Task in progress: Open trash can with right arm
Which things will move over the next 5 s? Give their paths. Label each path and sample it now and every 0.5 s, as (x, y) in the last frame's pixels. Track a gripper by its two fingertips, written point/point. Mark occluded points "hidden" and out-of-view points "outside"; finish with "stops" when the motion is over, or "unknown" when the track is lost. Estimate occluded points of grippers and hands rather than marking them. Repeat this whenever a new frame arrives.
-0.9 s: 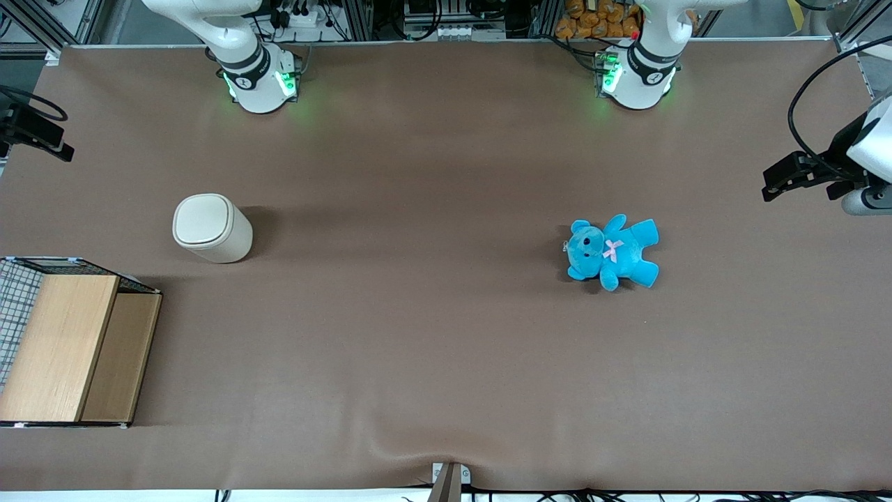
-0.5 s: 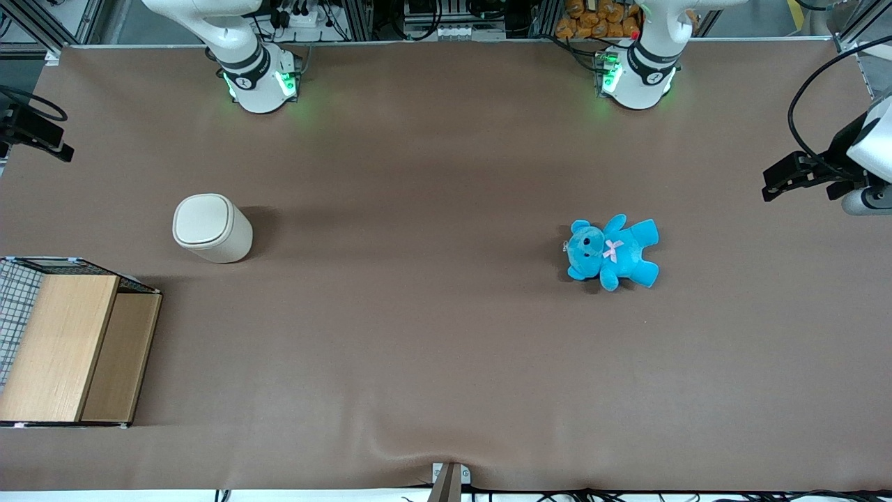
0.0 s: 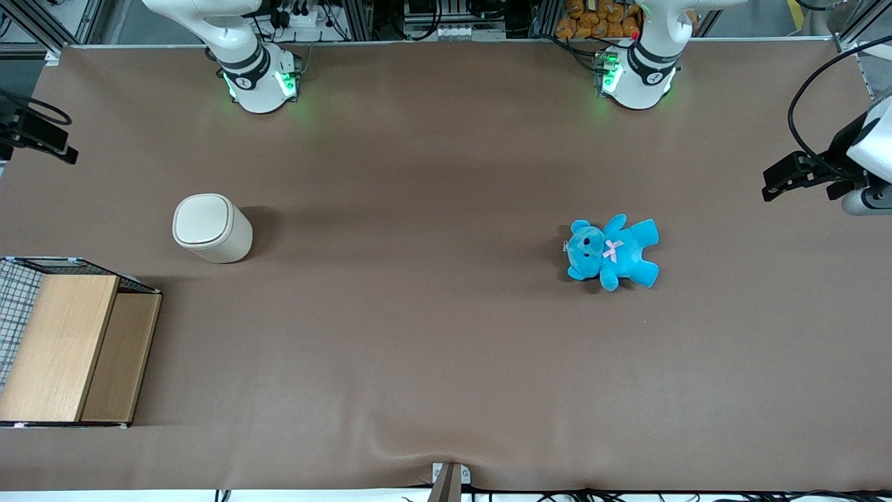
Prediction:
left gripper: (75, 162)/(78, 152) (111, 176)/(113, 167) (136, 189)/(137, 180) (161, 202)/(161, 193) (174, 211)/(174, 201) (183, 217)/(183, 207) (190, 223)/(190, 213) (161, 218)/(162, 208) (132, 213)/(134, 203) (106, 204)/(109, 194) (89, 174)/(93, 164)

